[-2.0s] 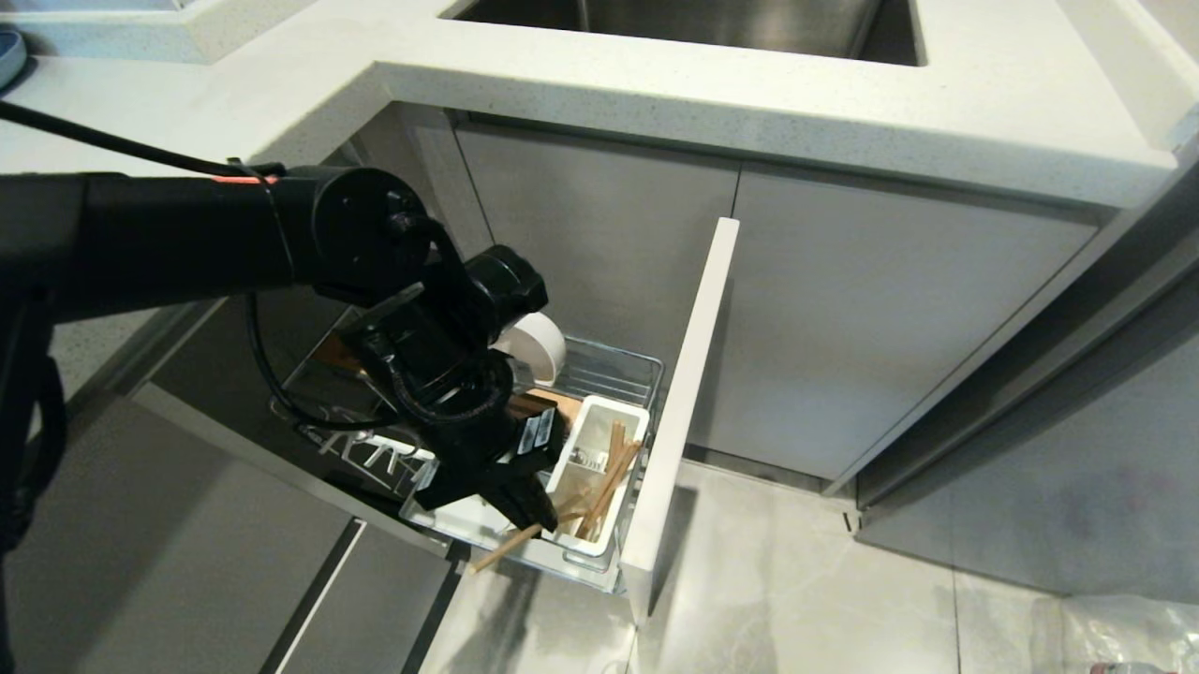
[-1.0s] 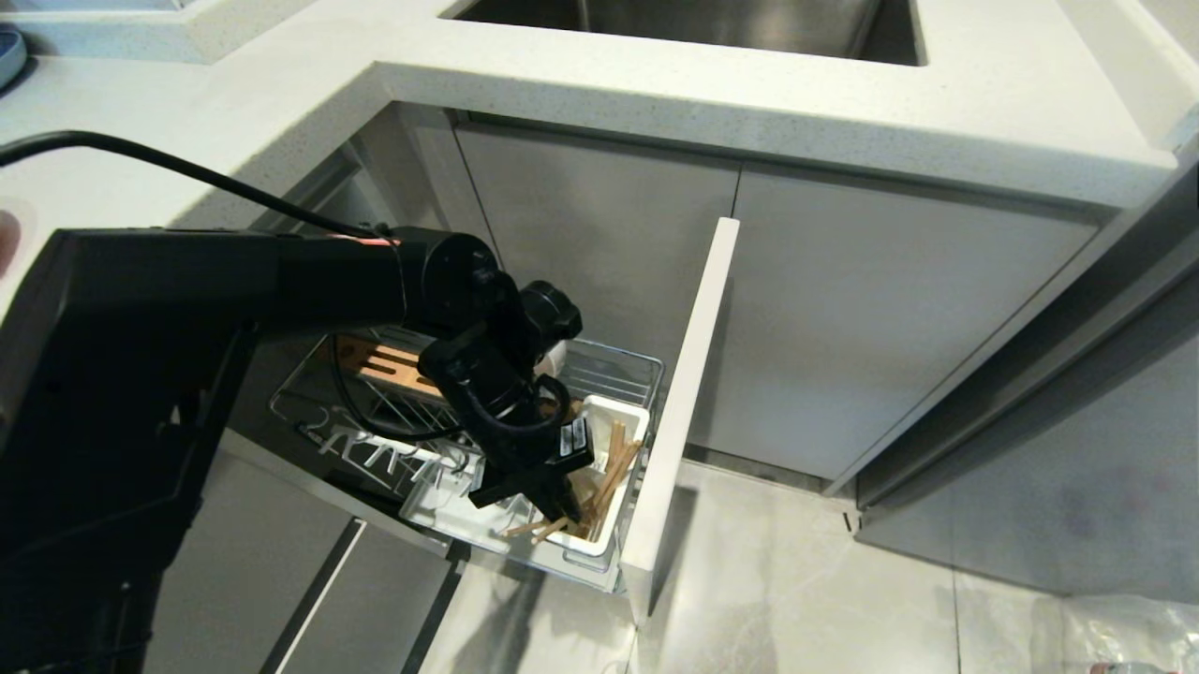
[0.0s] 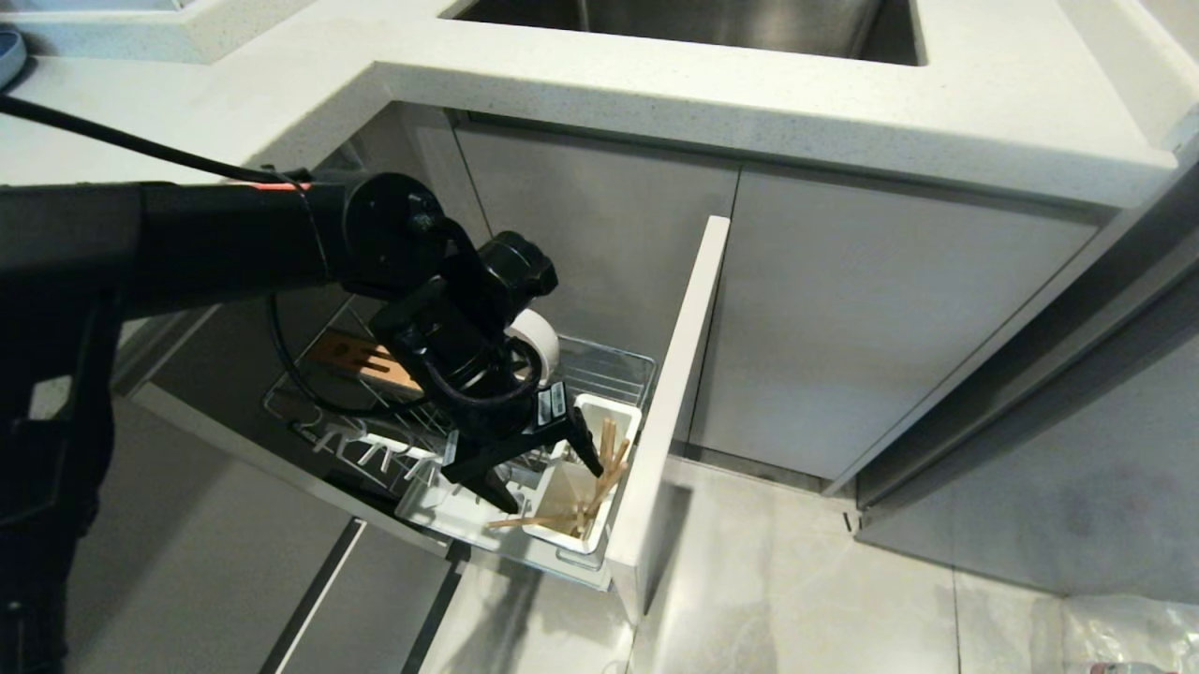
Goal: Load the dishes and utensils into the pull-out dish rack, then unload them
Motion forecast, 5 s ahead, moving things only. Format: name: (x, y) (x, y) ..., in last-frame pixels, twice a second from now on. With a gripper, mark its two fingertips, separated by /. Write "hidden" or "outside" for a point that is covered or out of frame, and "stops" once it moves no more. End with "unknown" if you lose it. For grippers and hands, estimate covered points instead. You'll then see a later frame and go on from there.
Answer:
robot's left gripper: (516, 505)/(597, 472) (485, 458)/(559, 426) (453, 376)/(455, 375) (258, 239)/(260, 238) outside outside outside outside outside outside outside

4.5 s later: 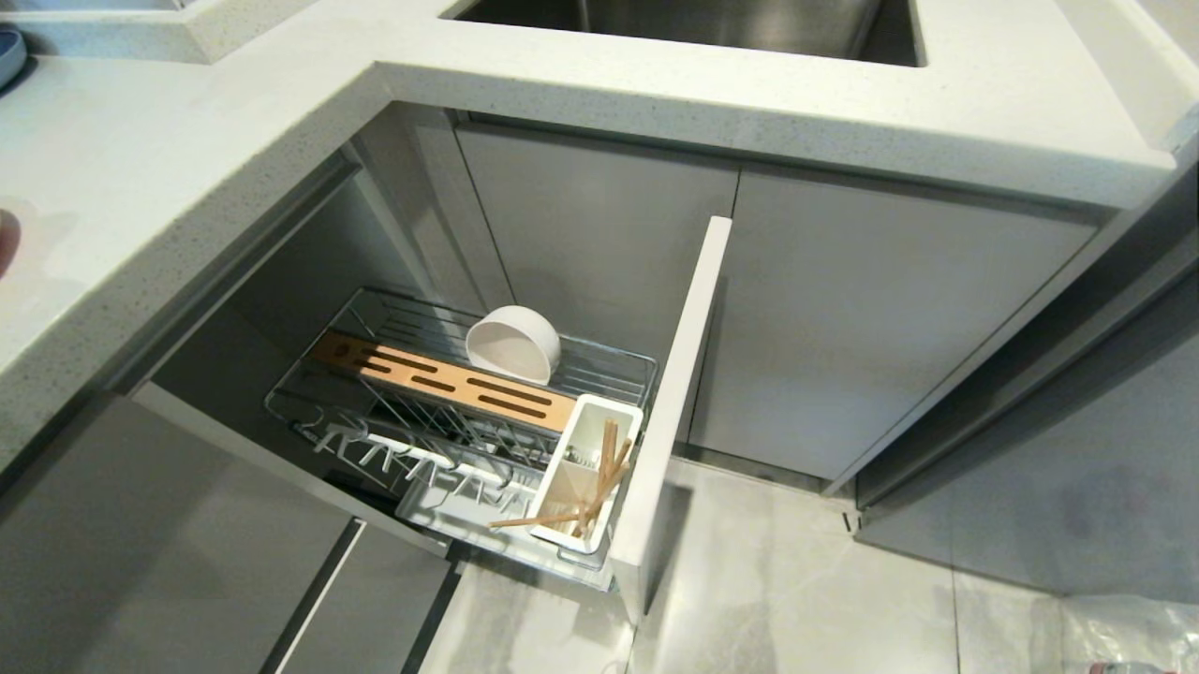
robot's left gripper: outside outside outside outside outside outside outside outside outside outside (205, 69)/(206, 66)

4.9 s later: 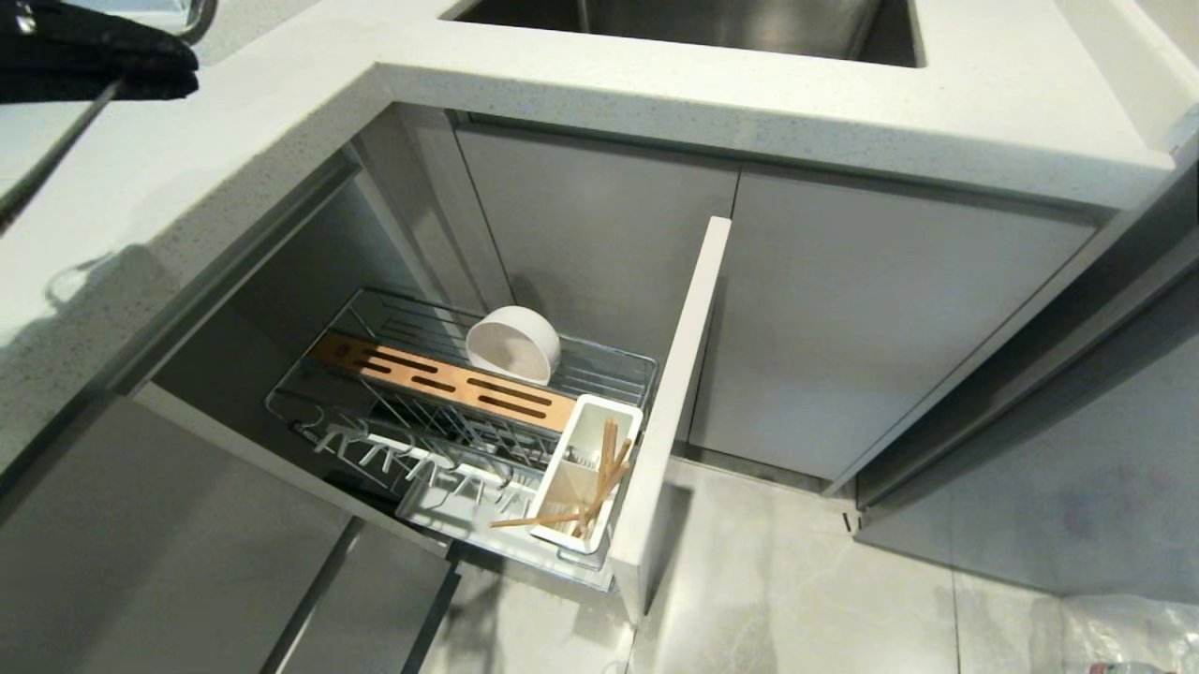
metal spoon: (112, 92) (270, 141) (402, 173) (489, 215) (544, 296) (571, 347) (583, 362) (584, 369) (581, 379) (577, 388) hidden
robot's left gripper: (194, 68)/(194, 65) (282, 109)/(284, 108) (424, 155)/(426, 155) (502, 204)/(505, 204) (549, 282)/(551, 282) (574, 335)/(576, 335) (586, 349)/(588, 349) (585, 352)/(587, 352) (584, 362)/(585, 362) (580, 374)/(582, 374) (577, 380)/(579, 380)

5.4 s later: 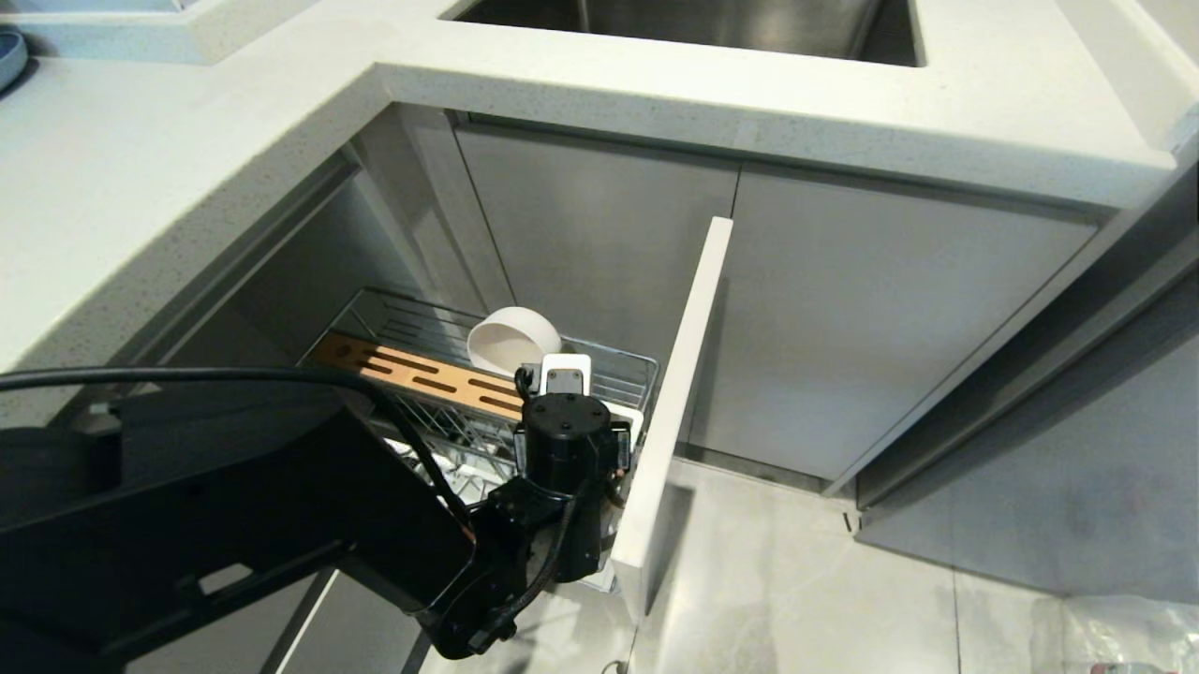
robot's left gripper: (578, 404)/(580, 404) (577, 405)/(579, 405) (549, 395)/(604, 395) (520, 357)/(604, 355) (522, 297)/(526, 297) (451, 214)/(454, 214) (227, 85)/(231, 85) outside outside outside outside

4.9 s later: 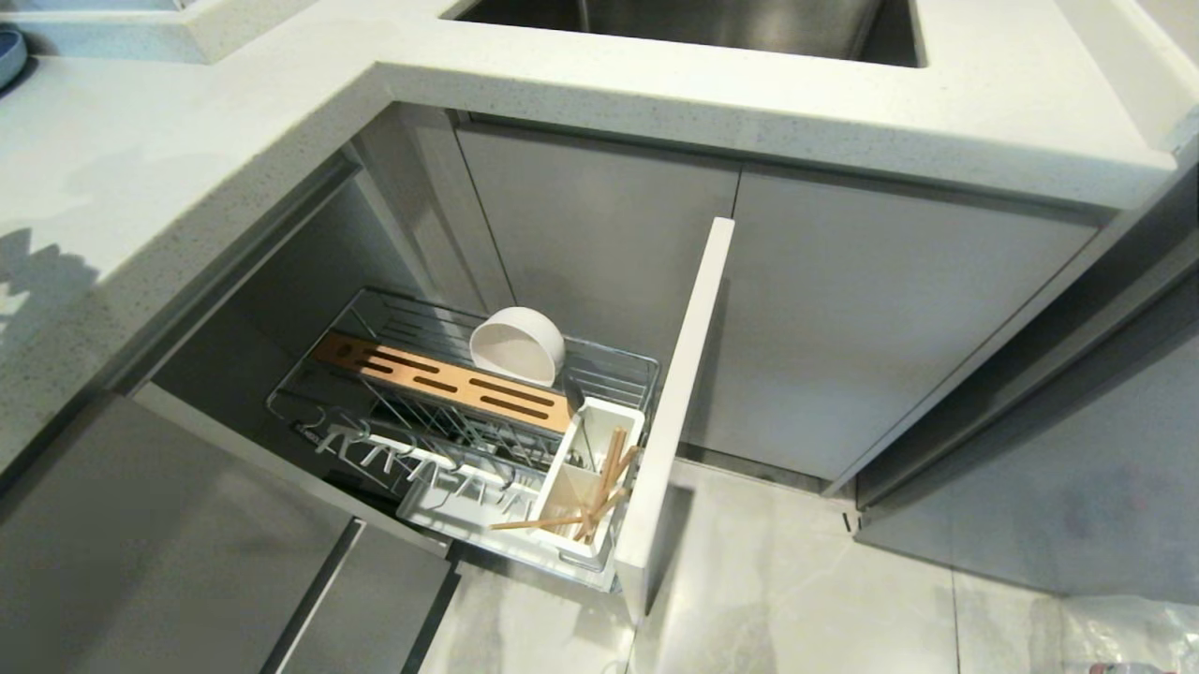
pink plate: hidden hidden hidden hidden hidden hidden hidden hidden hidden (109, 22) (332, 89)

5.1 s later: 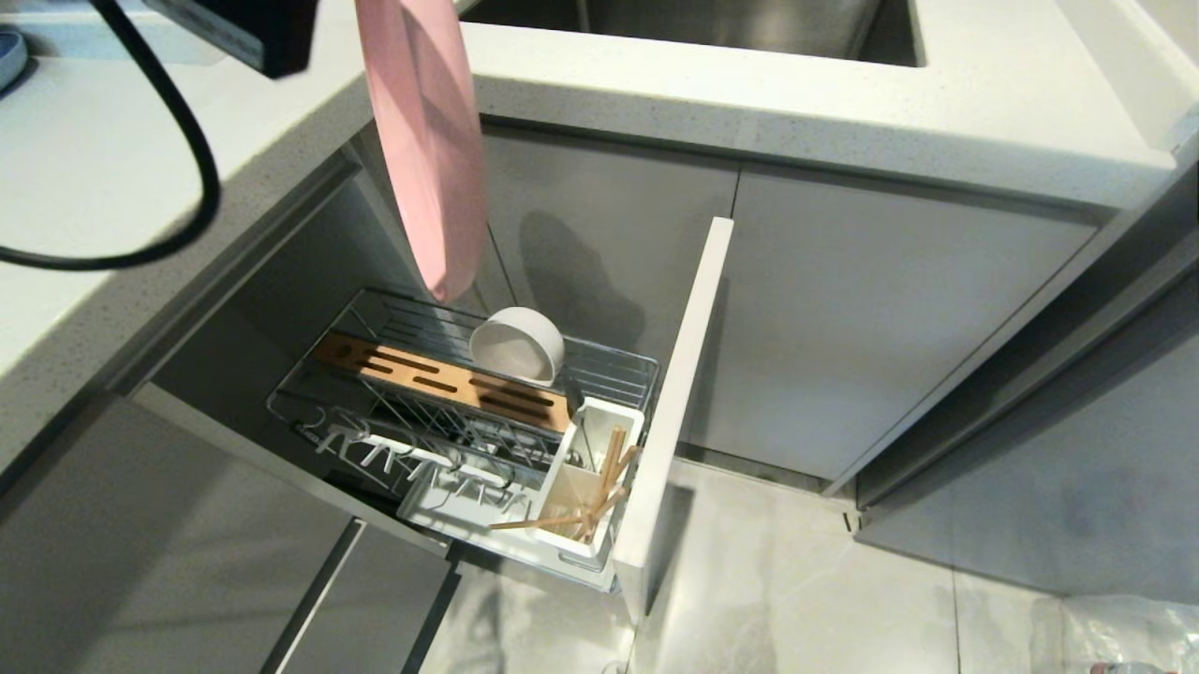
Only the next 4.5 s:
pink plate: (422, 116) (464, 281) (429, 312) (440, 350) (439, 371) (440, 379) (442, 384) (446, 375) (446, 382) (455, 393)
robot's left gripper: outside (454, 145)/(456, 142) (380, 177)/(381, 174) (408, 241)/(409, 238) (417, 282)/(417, 279) (420, 297)/(420, 294) (416, 299)/(416, 297) (407, 291)/(407, 289) (406, 304)/(406, 301) (432, 334)/(432, 332)

